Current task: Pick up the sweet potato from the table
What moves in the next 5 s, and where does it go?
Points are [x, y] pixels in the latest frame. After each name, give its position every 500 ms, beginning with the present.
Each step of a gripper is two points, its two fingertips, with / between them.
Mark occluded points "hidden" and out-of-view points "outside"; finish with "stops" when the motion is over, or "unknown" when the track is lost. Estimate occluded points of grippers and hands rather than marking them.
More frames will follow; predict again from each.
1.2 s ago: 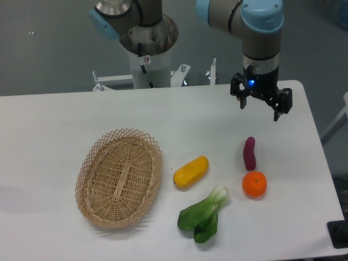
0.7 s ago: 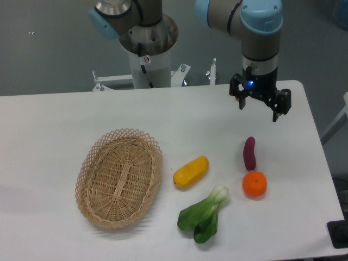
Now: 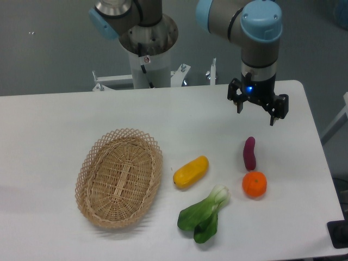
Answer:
purple sweet potato: [250, 153] [250, 153] [250, 153] [250, 153] [250, 155] [252, 155] [257, 154] [255, 153] [249, 152] [242, 151] [237, 151]
gripper: [271, 122]/[241, 111] [273, 137]/[243, 127] [267, 151]/[239, 141] [265, 156]/[239, 146] [259, 156]/[245, 150] [256, 155]/[249, 152] [265, 149]/[260, 147] [258, 150]/[252, 148] [241, 148]/[235, 146] stops

